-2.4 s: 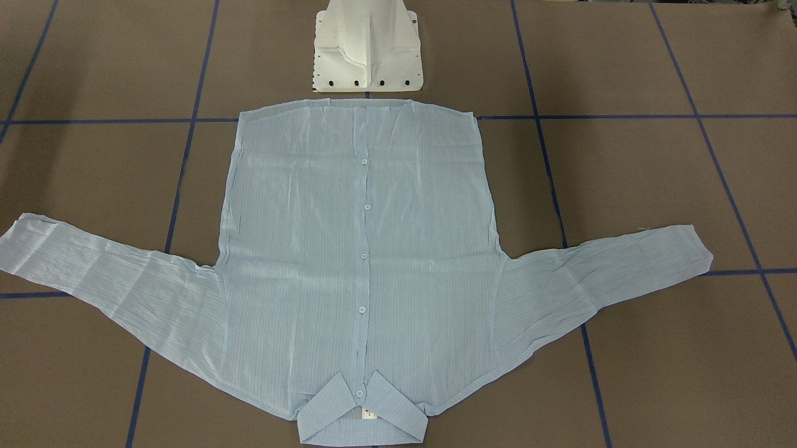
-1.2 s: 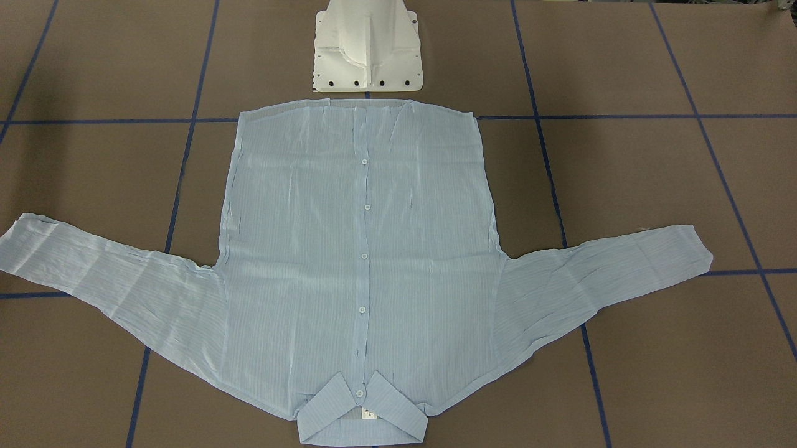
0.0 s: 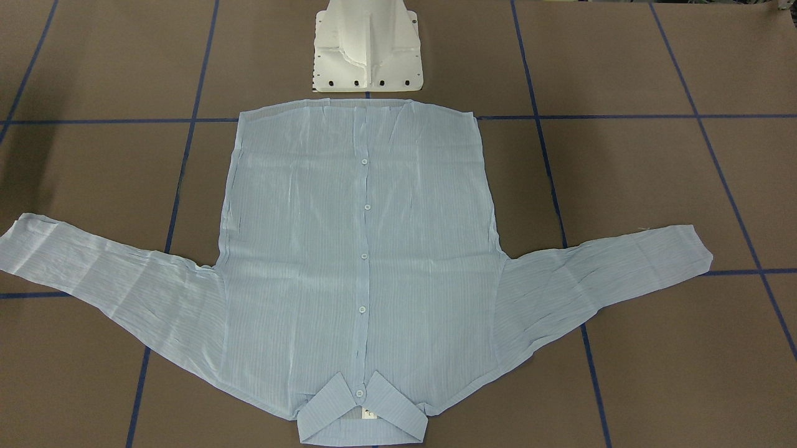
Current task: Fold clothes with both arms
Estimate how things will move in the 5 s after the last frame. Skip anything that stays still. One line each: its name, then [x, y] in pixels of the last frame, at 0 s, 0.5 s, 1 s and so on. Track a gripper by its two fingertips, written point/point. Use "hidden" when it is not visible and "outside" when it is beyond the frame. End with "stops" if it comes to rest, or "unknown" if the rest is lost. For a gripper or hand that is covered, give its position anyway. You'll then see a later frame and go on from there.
robot's right gripper: outside [2, 243]/outside [14, 243]/outside [9, 246]/outside [6, 248]/[4, 248] [6, 248]/[0, 248] [7, 251]/outside [6, 253]/outside [4, 253]/outside outside outside

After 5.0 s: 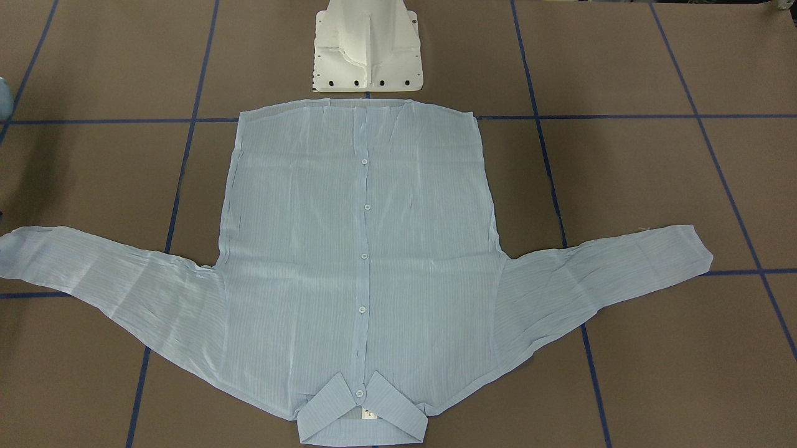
light blue button-up shirt: [357, 270] [365, 270] [372, 270] [379, 270] [385, 269] stops
robot's left gripper: outside outside outside outside outside outside outside outside outside/[758, 201] [757, 227]/[718, 216] [724, 232]/[688, 223]
robot's right gripper: outside [3, 244]/[3, 244] [168, 253]/[168, 253] [318, 252]/[318, 252] [419, 261]/[419, 261] [450, 254]/[444, 255] [456, 267]/[411, 265] [283, 311]/[222, 309] [75, 282]/[9, 293] outside outside

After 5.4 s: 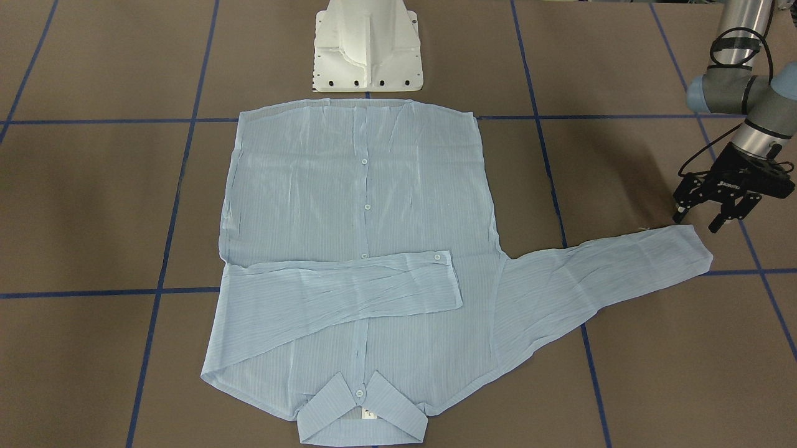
light blue button-up shirt: [386, 269] [386, 269] [386, 269] [386, 269] [386, 269] [386, 269] [385, 269] [384, 269] [371, 269] [363, 268] [360, 268]
robot's left gripper: [710, 231]/[676, 222] [706, 231]/[673, 222] [703, 233]/[674, 226] [700, 236]/[674, 229] [700, 236]/[674, 230] [694, 236]/[678, 232] [677, 230]/[677, 230] [663, 235]/[662, 234] [544, 260]/[543, 259] [372, 247]/[371, 247] [320, 233]/[318, 233]

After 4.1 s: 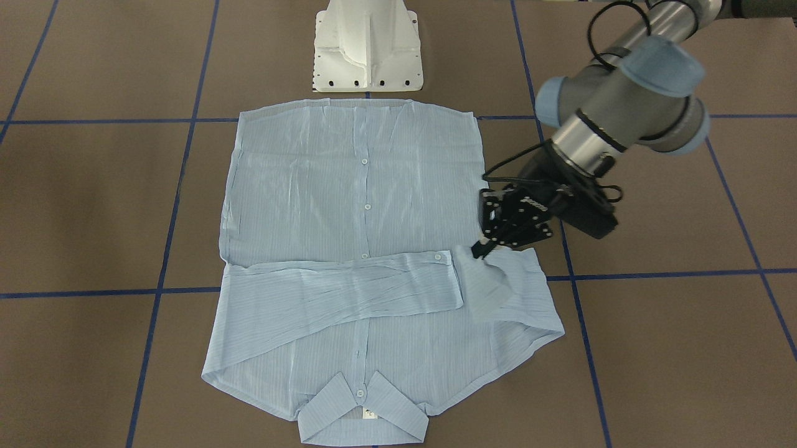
robot's left gripper: [479, 256]/[478, 256] [349, 242]/[349, 241] [309, 229]/[307, 228] [313, 225]/[280, 212] [380, 240]/[336, 218] [484, 256]/[441, 228] [519, 259]/[476, 229] stops
robot's right gripper: outside outside outside outside [133, 236]/[76, 239] [272, 274]/[218, 276] [339, 296]/[288, 296] [350, 271]/[305, 269] [338, 262]/[296, 260] [323, 263]/[281, 262] [239, 286]/[191, 291]

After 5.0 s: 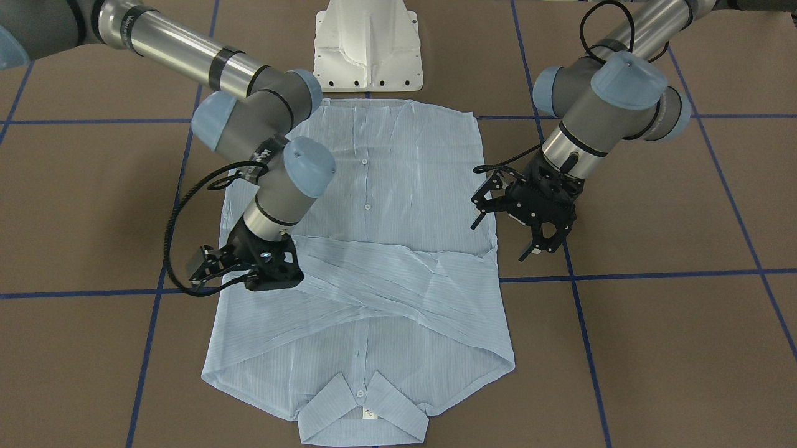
robot's left gripper: [518, 257]/[475, 228] [514, 251]/[470, 222] [517, 208]/[475, 184] [496, 150]/[455, 134] [472, 125]/[433, 115] [480, 118]/[443, 113] [492, 123]/[456, 120] [484, 123]/[461, 122] [480, 120]/[462, 119] [470, 120]/[469, 120] [467, 120]/[467, 120]
robot's right gripper: [243, 285]/[196, 290] [200, 272]/[140, 281] [197, 202]/[136, 206] [186, 162]/[133, 162] [181, 150]/[137, 151] [200, 145]/[159, 145] [204, 144]/[162, 144] [205, 144]/[163, 144] [206, 143]/[164, 144] [208, 142]/[166, 143] [215, 138]/[174, 138]

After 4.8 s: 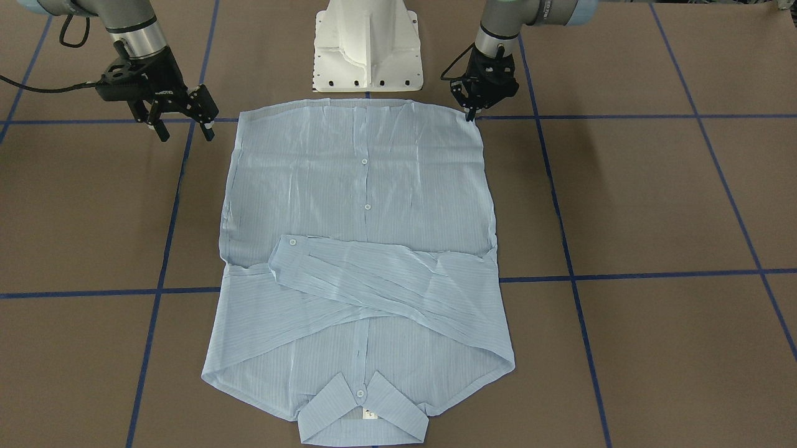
light blue button-up shirt: [360, 268] [360, 268] [360, 268] [360, 268] [360, 268] [360, 267] [355, 239] [351, 211] [346, 183] [347, 199] [349, 215]
robot's left gripper: [468, 120]/[468, 120] [466, 120]/[466, 120] [467, 123]/[467, 123] [467, 123]/[467, 123] [467, 124]/[467, 124] [468, 124]/[468, 124] [468, 124]/[468, 124] [464, 108]/[464, 108] [474, 19]/[474, 19] [469, 35]/[468, 35] [470, 116]/[470, 116]
robot's right gripper: [211, 140]/[169, 141] [227, 129]/[189, 128] [236, 123]/[206, 123] [244, 126]/[219, 126] [255, 128]/[235, 128] [254, 125]/[237, 125] [247, 124]/[246, 124] [242, 92]/[242, 92] [218, 20]/[218, 20] [206, 25]/[206, 25] [210, 88]/[210, 88]

